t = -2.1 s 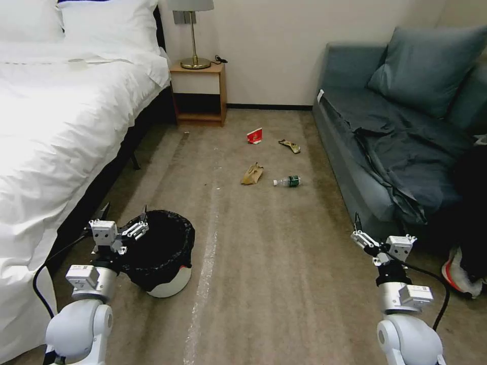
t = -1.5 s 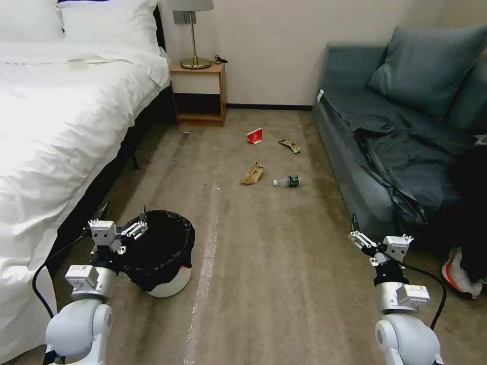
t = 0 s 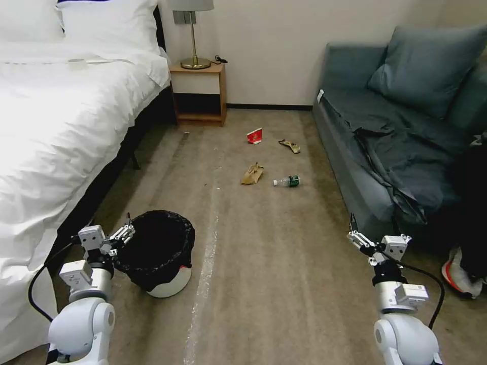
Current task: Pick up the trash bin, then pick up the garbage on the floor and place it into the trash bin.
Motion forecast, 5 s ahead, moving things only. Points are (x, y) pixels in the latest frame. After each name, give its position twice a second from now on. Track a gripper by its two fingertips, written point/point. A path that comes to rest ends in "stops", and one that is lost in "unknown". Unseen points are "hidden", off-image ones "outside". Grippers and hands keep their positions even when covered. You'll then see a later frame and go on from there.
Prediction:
trash bin with black liner: (154, 253) (154, 253) (154, 253) (154, 253) (158, 253) (160, 252) (152, 245) (148, 236) (149, 231) stops
robot's left gripper: (96, 221)/(132, 215) (87, 236)/(121, 224) (95, 249)/(124, 233) (107, 259)/(127, 245) (125, 260)/(130, 255) (126, 258)/(127, 257) (113, 249)/(114, 248) (107, 237)/(109, 236) (108, 230)/(110, 230) stops

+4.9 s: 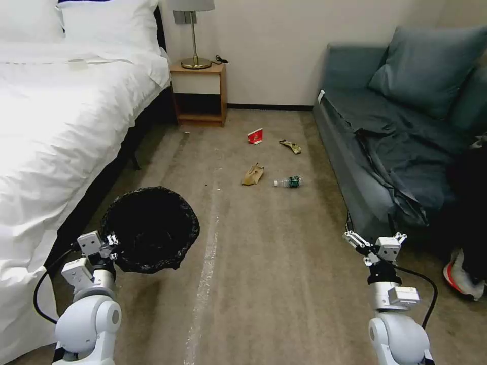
trash bin with black liner: (151, 230) (149, 230) (150, 230) (149, 230) (150, 230) (151, 230) (151, 229) (151, 229) (151, 229) (153, 228) (169, 224)
plastic bottle with green label: (288, 182) (290, 187) (292, 193) (294, 203) (297, 215) (301, 228) (306, 244) (311, 261) (315, 274) stops
brown paper bag: (253, 175) (254, 180) (254, 185) (254, 195) (255, 205) (256, 217) (258, 232) (260, 247) (261, 259) stops
robot's left gripper: (109, 229)/(110, 229) (108, 230)/(109, 229) (108, 229)/(110, 228) (108, 230)/(109, 229) (108, 229)/(110, 228) (108, 229)/(110, 228) (108, 229)/(110, 228) (108, 228)/(110, 228) (108, 229)/(110, 228) (111, 227)/(113, 227) (132, 218)/(134, 218)
robot's right gripper: (388, 216)/(349, 215) (388, 216)/(349, 215) (389, 216)/(350, 215) (389, 216)/(350, 215) (388, 216)/(349, 215) (388, 216)/(348, 215) (387, 216)/(348, 215) (387, 216)/(348, 215) (387, 214)/(347, 214) (378, 210)/(341, 216) (379, 220)/(353, 242)

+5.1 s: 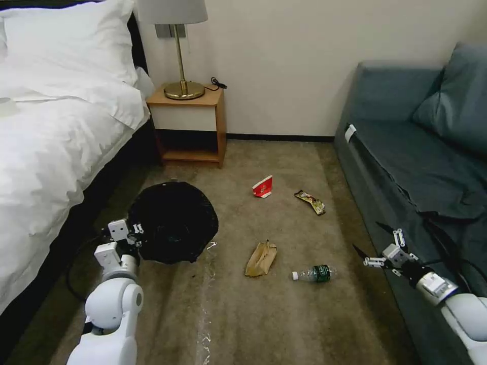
plastic bottle with green label: (315, 274) (315, 274) (315, 274) (315, 274) (315, 274) (315, 274) (315, 274) (315, 274) (314, 274) (313, 269) (308, 253)
robot's left gripper: (135, 218)/(137, 218) (136, 220)/(137, 219) (136, 220)/(138, 219) (136, 222)/(138, 221) (138, 223)/(140, 222) (139, 223)/(141, 223) (140, 224)/(141, 223) (137, 225)/(138, 225) (138, 224)/(140, 224) (138, 224)/(139, 223) (142, 226)/(144, 225)
robot's right gripper: (377, 225)/(354, 248) (353, 247)/(344, 275) (337, 257)/(334, 286) (329, 265)/(328, 293) (324, 265)/(324, 293) (321, 260)/(320, 286) (316, 259)/(314, 284) (316, 262)/(313, 285) (321, 268)/(318, 282) (318, 272)/(317, 277) (315, 253)/(313, 258)

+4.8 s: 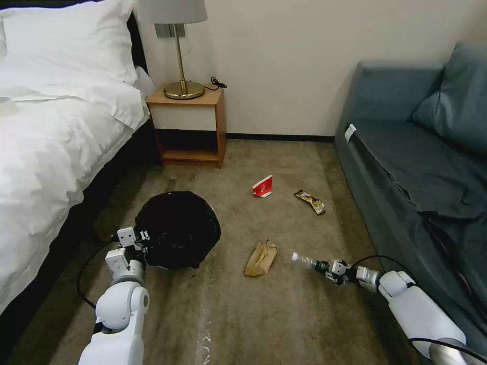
trash bin with black liner: (177, 230) (180, 231) (182, 231) (187, 231) (191, 232) (194, 231) (193, 231) (187, 230) stops
plastic bottle with green label: (314, 264) (299, 237) (264, 209) (214, 193) (195, 206) (190, 228) (188, 244) (184, 247) stops
robot's left gripper: (141, 225)/(143, 225) (143, 225)/(144, 225) (148, 226)/(149, 226) (150, 226)/(152, 225) (159, 226)/(161, 226) (159, 225)/(161, 224) (159, 225)/(161, 225) (151, 225)/(153, 225) (143, 224)/(145, 223) (146, 224)/(147, 223) (148, 224)/(150, 224)
robot's right gripper: (319, 264)/(317, 269) (307, 239)/(304, 244) (273, 206)/(269, 210) (217, 195)/(212, 199) (199, 206)/(194, 211) (201, 208)/(186, 223) (209, 203)/(186, 227) (233, 175)/(207, 192) (266, 194)/(241, 200) (270, 228)/(246, 229) (277, 246)/(254, 246)

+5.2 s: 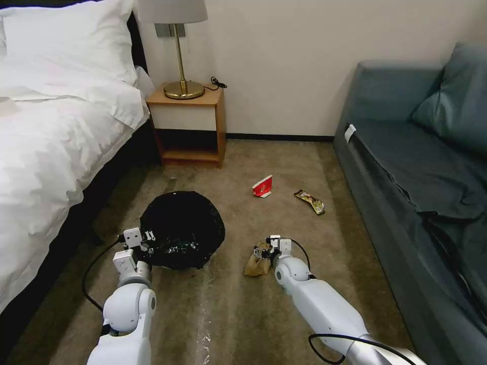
trash bin with black liner: (182, 230) (180, 232) (180, 232) (181, 232) (184, 231) (185, 231) (186, 232) (189, 231) stops
brown paper bag: (261, 259) (261, 259) (261, 260) (263, 259) (264, 246) (248, 192) (214, 176) (197, 198) (194, 217) (197, 241) (199, 239)
robot's left gripper: (146, 225)/(147, 225) (143, 226)/(145, 226) (144, 226)/(145, 226) (146, 227)/(147, 226) (147, 226)/(149, 226) (148, 227)/(150, 226) (150, 227)/(152, 227) (153, 225)/(155, 224) stops
robot's right gripper: (278, 247)/(256, 247) (279, 253)/(258, 253) (275, 253)/(263, 253) (270, 251)/(270, 251) (271, 241)/(271, 241) (258, 180)/(258, 180) (215, 163)/(215, 163) (204, 186)/(203, 186) (204, 198)/(193, 202) (211, 198)/(185, 207) (268, 163)/(238, 166)

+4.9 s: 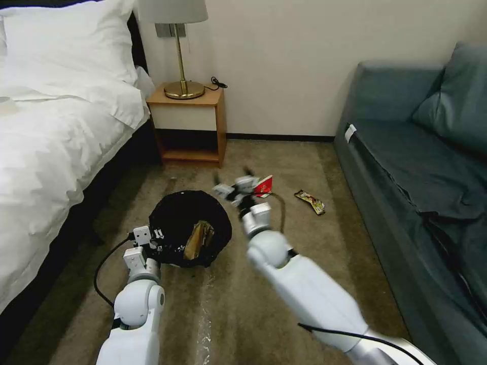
trash bin with black liner: (190, 229) (190, 226) (189, 226) (188, 225) (187, 225) (186, 226) (186, 225) (183, 226) stops
plastic bottle with green label: (186, 247) (186, 245) (185, 244) (184, 244) (183, 243) (183, 244) (182, 243) (179, 244) stops
brown paper bag: (199, 240) (199, 236) (198, 236) (197, 236) (196, 236) (196, 236) (195, 236) (191, 236) stops
robot's left gripper: (155, 223)/(156, 223) (155, 217)/(157, 216) (151, 216)/(153, 216) (153, 217)/(154, 217) (151, 217)/(153, 217) (151, 218)/(152, 218) (149, 217)/(151, 217) (146, 218)/(148, 218) (144, 218)/(145, 217) stops
robot's right gripper: (249, 167)/(219, 172) (352, 185)/(320, 186) (371, 211)/(338, 210) (367, 215)/(335, 215) stops

